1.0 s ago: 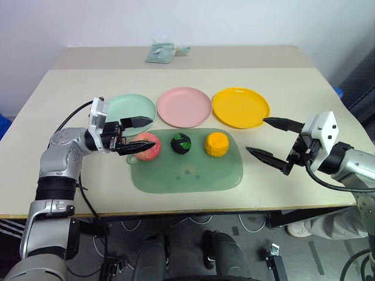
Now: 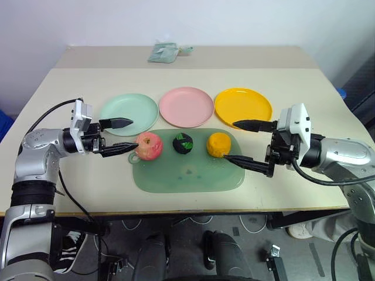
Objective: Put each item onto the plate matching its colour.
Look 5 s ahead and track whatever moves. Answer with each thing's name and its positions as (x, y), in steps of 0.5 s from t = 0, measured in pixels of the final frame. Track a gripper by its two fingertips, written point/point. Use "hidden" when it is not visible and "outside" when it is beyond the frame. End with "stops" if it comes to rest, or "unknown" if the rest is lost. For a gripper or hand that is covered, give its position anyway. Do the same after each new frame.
red apple: (148, 146) (148, 146) (149, 146) (159, 134) (178, 98) (173, 107) stops
dark green toy watermelon: (182, 143) (182, 143) (182, 143) (182, 143) (182, 143) (182, 143) (182, 143) (182, 143) (183, 144) (177, 119) (144, 87)
left gripper: (139, 145)/(134, 122) (146, 148)/(141, 126) (157, 151)/(153, 130) (167, 136)/(162, 120) (187, 94)/(173, 85) (195, 90)/(176, 80) (179, 135)/(180, 117) (190, 150)/(187, 127) (193, 153)/(189, 136) (187, 125)/(179, 111) (157, 87)/(142, 79)
right gripper: (223, 156)/(233, 124) (215, 165)/(222, 129) (213, 166)/(220, 131) (217, 156)/(228, 123) (231, 114)/(254, 90) (231, 117)/(254, 93) (223, 139)/(238, 112) (226, 144)/(241, 117) (227, 145)/(242, 118) (230, 138)/(246, 111) (231, 118)/(252, 93)

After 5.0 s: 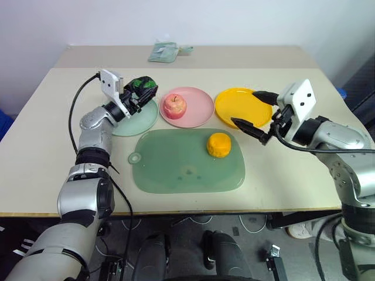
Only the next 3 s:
dark green toy watermelon: (144, 87) (127, 99) (122, 107) (119, 111) stops
yellow toy pumpkin: (219, 145) (219, 145) (219, 145) (215, 145) (215, 145) (233, 126) (248, 111)
left gripper: (157, 87)/(142, 79) (141, 94)/(126, 91) (138, 96)/(121, 98) (156, 125)/(151, 106) (156, 133)/(151, 111) (164, 131)/(156, 110) (168, 128)/(158, 108)
right gripper: (231, 118)/(252, 93) (215, 116)/(234, 89) (213, 125)/(231, 98) (206, 143)/(222, 124) (205, 149)/(221, 133) (224, 124)/(240, 115) (240, 92)/(262, 87)

